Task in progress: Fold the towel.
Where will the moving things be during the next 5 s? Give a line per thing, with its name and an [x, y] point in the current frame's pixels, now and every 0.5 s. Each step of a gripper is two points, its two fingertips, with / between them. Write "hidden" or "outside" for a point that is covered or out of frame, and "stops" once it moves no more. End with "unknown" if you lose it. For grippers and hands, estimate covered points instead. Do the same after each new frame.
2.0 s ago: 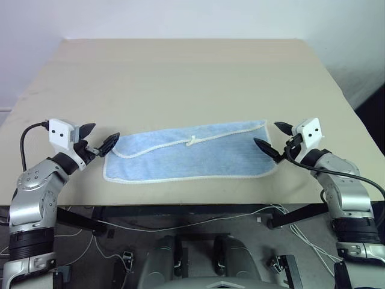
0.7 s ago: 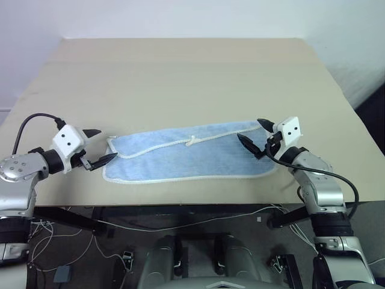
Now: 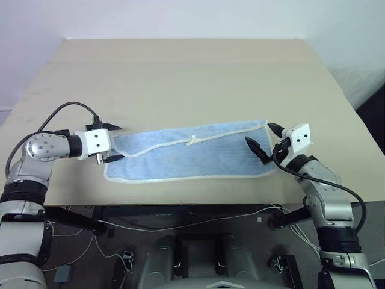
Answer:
light blue towel: [191, 154] [191, 154] [191, 154] [191, 154] [191, 154] [189, 149] [197, 58] [195, 121] [194, 141] [190, 142] [189, 143]
left gripper: [122, 128]/[125, 156] [130, 139]/[128, 154] [131, 148]/[130, 152] [132, 150]/[132, 155] [130, 150]/[131, 155] [128, 114]/[131, 117] [96, 38]/[102, 40] [104, 122]/[109, 125] [110, 147]/[114, 150] [115, 142]/[118, 145] [110, 134]/[126, 145]
right gripper: [267, 123]/[245, 137] [268, 120]/[245, 134] [262, 113]/[251, 138] [258, 105]/[255, 130] [256, 119]/[257, 123] [263, 108]/[264, 112] [301, 23]/[301, 29] [294, 121]/[295, 126] [284, 140]/[284, 144] [265, 124]/[266, 128] [265, 102]/[259, 123]

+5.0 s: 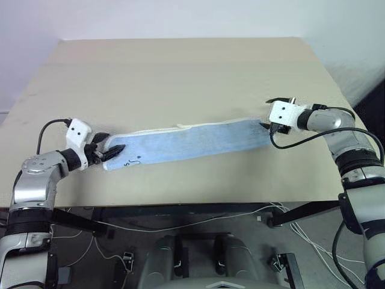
light blue towel: [189, 143] [189, 143] [189, 143] [189, 143] [194, 142] [209, 140] [199, 140] [197, 142] stops
left gripper: [110, 134]/[126, 145] [78, 117]/[103, 125] [136, 120]/[153, 138] [152, 131]/[167, 151] [153, 134]/[168, 153] [156, 135]/[171, 154] [158, 135]/[173, 154] [160, 139]/[175, 157] [160, 146]/[176, 161] [156, 151]/[170, 158] [148, 153]/[153, 151]
right gripper: [265, 102]/[259, 123] [274, 115]/[253, 130] [257, 145]/[254, 141] [263, 142]/[257, 126] [266, 134]/[264, 130] [278, 133]/[276, 130] [237, 134]/[234, 136] [226, 143]/[219, 148] [230, 129]/[224, 135] [231, 119]/[228, 121] [232, 117]/[230, 119]

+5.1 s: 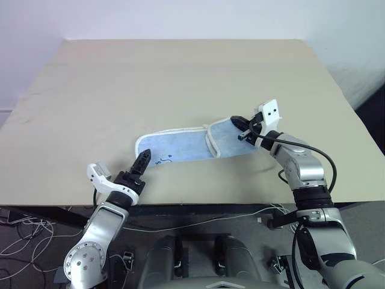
light blue towel: [197, 142] [197, 142] [197, 142] [200, 142] [197, 142] [183, 140] [181, 136] [194, 138] stops
left gripper: [146, 153]/[149, 149] [142, 151]/[146, 143] [140, 162]/[144, 157] [145, 155]/[150, 148] [143, 154]/[145, 152] [125, 138]/[127, 136] [144, 117]/[147, 116] [205, 141]/[208, 143] [209, 147]/[215, 152] [202, 139]/[216, 152] [161, 107]/[171, 110]
right gripper: [233, 116]/[230, 119] [238, 109]/[236, 111] [238, 114]/[235, 117] [232, 115]/[230, 117] [236, 116]/[234, 118] [237, 116]/[235, 118] [241, 114]/[238, 116] [246, 114]/[244, 116] [250, 115]/[248, 117] stops

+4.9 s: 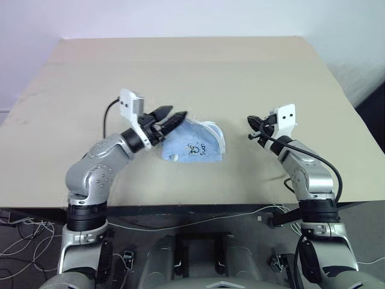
light blue towel: [194, 141] [193, 141] [193, 140] [192, 140] [192, 140] [189, 140] [189, 139] [233, 125] [298, 119] [296, 119] [293, 119]
left gripper: [173, 107]/[187, 111] [167, 109]/[175, 112] [174, 112]/[180, 114] [182, 115]/[185, 116] [153, 129]/[156, 131] [154, 131]/[157, 132] [156, 133]/[158, 135] [165, 133]/[168, 135] [177, 135]/[180, 136] [182, 138]/[185, 139] [165, 124]/[167, 125]
right gripper: [250, 116]/[247, 117] [245, 119]/[241, 121] [241, 123]/[235, 125] [236, 126]/[229, 129] [215, 139]/[212, 137] [203, 142]/[196, 135] [200, 143]/[197, 141] [243, 130]/[241, 127] [307, 131]/[306, 128] [312, 135]/[318, 112] [323, 104]/[303, 101]

